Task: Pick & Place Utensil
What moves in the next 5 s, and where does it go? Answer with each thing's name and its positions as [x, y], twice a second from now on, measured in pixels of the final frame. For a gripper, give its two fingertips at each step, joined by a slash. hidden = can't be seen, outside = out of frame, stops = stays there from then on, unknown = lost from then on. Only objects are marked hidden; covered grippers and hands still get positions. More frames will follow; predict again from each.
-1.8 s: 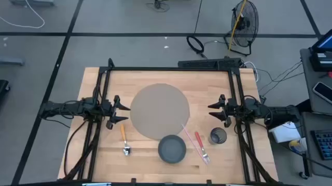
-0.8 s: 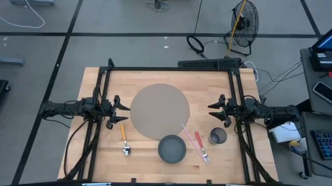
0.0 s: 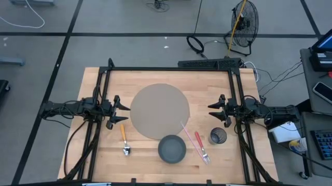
robot's left gripper: [130, 111]/[128, 119] [130, 111]/[128, 119] [130, 111]/[128, 119] [123, 100]/[120, 107] [114, 94]/[108, 100] [121, 87]/[119, 90] [122, 88]/[119, 91] [123, 90]/[120, 93] [124, 95]/[120, 98] [129, 94]/[127, 98] [129, 94]/[128, 97]
robot's right gripper: [208, 113]/[207, 107] [209, 113]/[208, 107] [211, 106]/[210, 101] [217, 102]/[214, 98] [222, 97]/[219, 94] [224, 95]/[221, 92] [217, 97]/[214, 92] [196, 107]/[192, 101] [196, 118]/[195, 111] [183, 129]/[182, 121] [166, 131]/[165, 124]

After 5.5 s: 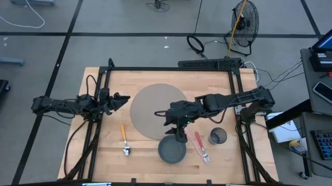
dark gray bowl: [172, 149] [172, 149] [172, 149] [172, 149] [172, 149] [173, 148] [173, 147] [171, 143] [169, 128] [168, 110] [170, 109]
robot's left gripper: [130, 98]/[128, 101] [131, 104]/[127, 107] [131, 105]/[127, 109] [131, 106]/[128, 109] [131, 106]/[128, 109] [131, 105]/[128, 109] [131, 105]/[128, 109] [131, 106]/[128, 110] [131, 106]/[128, 109] [132, 102]/[129, 106] [132, 104]/[130, 107]
robot's right gripper: [166, 133]/[165, 126] [170, 133]/[172, 128] [172, 134]/[173, 128] [173, 136]/[175, 131] [176, 137]/[178, 133] [177, 137]/[177, 135] [177, 136]/[177, 136] [174, 133]/[174, 133] [180, 107]/[180, 107] [178, 94]/[178, 94] [178, 101]/[178, 101]

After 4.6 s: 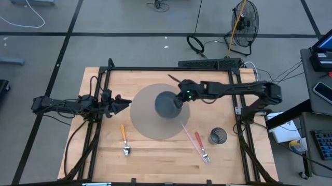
robot's left gripper: [132, 102]/[129, 106] [133, 104]/[131, 107] [133, 104]/[131, 107] [133, 103]/[131, 106] [133, 103]/[131, 106] [134, 106]/[132, 108] [142, 101]/[144, 104] [156, 100]/[160, 104] [158, 102]/[163, 105] [157, 103]/[162, 107] [158, 105]/[161, 108]
robot's right gripper: [176, 96]/[176, 96] [180, 101]/[180, 101] [180, 99]/[180, 99] [179, 102]/[179, 102] [179, 102]/[179, 101] [177, 101]/[180, 99] [182, 90]/[185, 86] [204, 91]/[206, 86] [205, 97]/[206, 92] [202, 98]/[203, 93] [202, 98]/[203, 93]

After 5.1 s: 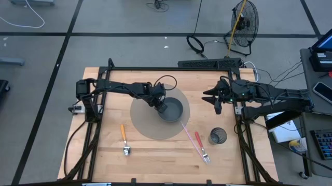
dark gray bowl: [170, 110] [167, 113] [159, 111] [153, 109] stops
robot's left gripper: [158, 105]/[161, 107] [158, 105]/[159, 105] [151, 103]/[151, 103] [142, 97]/[142, 97] [142, 102]/[143, 102] [143, 101]/[144, 102] [142, 95]/[146, 98] [125, 107]/[130, 109] [119, 124]/[125, 124] [121, 138]/[131, 137] [119, 138]/[129, 137]

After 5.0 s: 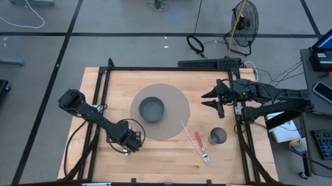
orange-handled spoon: [125, 140] [125, 140] [125, 140] [125, 140] [126, 140] [126, 140] [127, 139] [128, 125] [134, 105] [141, 100] [148, 99]
robot's left gripper: [119, 138]/[129, 137] [123, 141]/[130, 141] [123, 140]/[128, 139] [125, 138]/[126, 138] [125, 138]/[126, 138] [125, 138]/[126, 138] [126, 137]/[127, 137] [128, 124]/[129, 124] [135, 103]/[135, 103] [144, 89]/[145, 89] [151, 93]/[152, 93]

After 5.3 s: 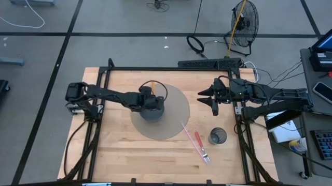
robot's left gripper: [153, 96]/[154, 96] [152, 98]/[153, 99] [150, 99]/[152, 99] [151, 101]/[152, 101] [152, 102]/[153, 102] [150, 101]/[155, 102] [152, 95]/[157, 96] [144, 85]/[147, 89] [133, 88]/[135, 91] [131, 89]/[133, 93] [131, 90]/[133, 93]
robot's right gripper: [197, 99]/[198, 94] [197, 99]/[198, 95] [197, 100]/[198, 95] [197, 100]/[198, 95] [197, 100]/[198, 95] [197, 100]/[198, 95] [197, 100]/[198, 95] [186, 110]/[186, 106] [182, 116]/[184, 112] [188, 129]/[192, 125] [195, 135]/[198, 131]

